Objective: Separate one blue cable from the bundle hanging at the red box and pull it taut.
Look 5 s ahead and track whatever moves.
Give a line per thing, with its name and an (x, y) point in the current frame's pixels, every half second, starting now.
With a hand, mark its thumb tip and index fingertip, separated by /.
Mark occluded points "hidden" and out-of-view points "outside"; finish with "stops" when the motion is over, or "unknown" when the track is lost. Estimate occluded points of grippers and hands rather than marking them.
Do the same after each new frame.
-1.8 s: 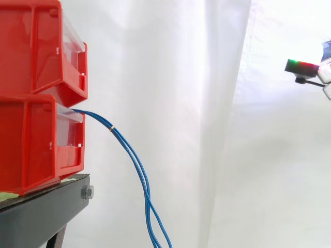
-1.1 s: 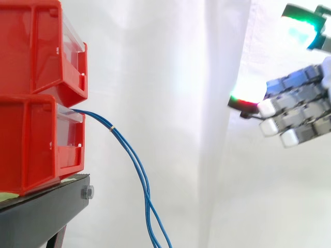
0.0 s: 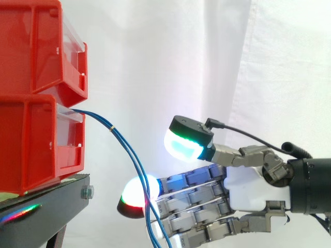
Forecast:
blue cable: (141, 165) (141, 165) (141, 165) (141, 165) (141, 165) (142, 165) (143, 165) (145, 164) (158, 160) (190, 156) (207, 134)
tied blue cable bundle: (138, 167) (138, 167) (138, 167) (138, 167) (138, 167) (139, 167) (140, 166) (143, 165) (157, 162) (188, 159) (206, 137)
five-fingered robot hand: (178, 147)/(137, 192) (171, 143)/(128, 189) (172, 137)/(120, 190) (172, 136)/(119, 190) (173, 135)/(121, 189) (174, 128)/(123, 183) (175, 120)/(123, 175) (171, 107)/(118, 164) (171, 104)/(126, 154) (178, 97)/(143, 138) (185, 81)/(156, 121)

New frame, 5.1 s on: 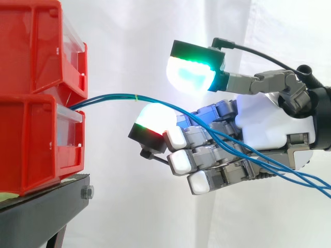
blue cable: (207, 128) (207, 128) (205, 123) (206, 119) (205, 109) (204, 104) (204, 101) (206, 114) (205, 111) (205, 109) (206, 120)
tied blue cable bundle: (207, 130) (208, 133) (208, 132) (207, 123) (209, 117) (207, 109) (206, 107) (202, 132) (171, 146) (140, 160) (142, 160)
five-fingered robot hand: (185, 77)/(157, 118) (184, 96)/(158, 117) (185, 95)/(160, 115) (183, 75)/(161, 114) (186, 78)/(167, 102) (189, 75)/(169, 100) (188, 76)/(168, 99) (180, 84)/(164, 104) (180, 77)/(165, 103) (179, 69)/(166, 102) (178, 78)/(167, 103)

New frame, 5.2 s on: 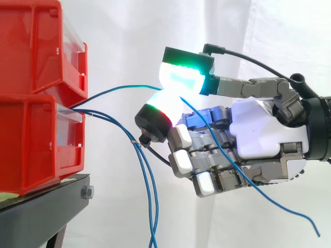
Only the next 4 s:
blue cable: (207, 125) (205, 112) (209, 119) (206, 117) (202, 112) (202, 118) stops
five-fingered robot hand: (177, 82)/(167, 104) (175, 73)/(168, 104) (176, 82)/(168, 104) (176, 84)/(170, 106) (177, 87)/(171, 111) (179, 94)/(173, 119) stops

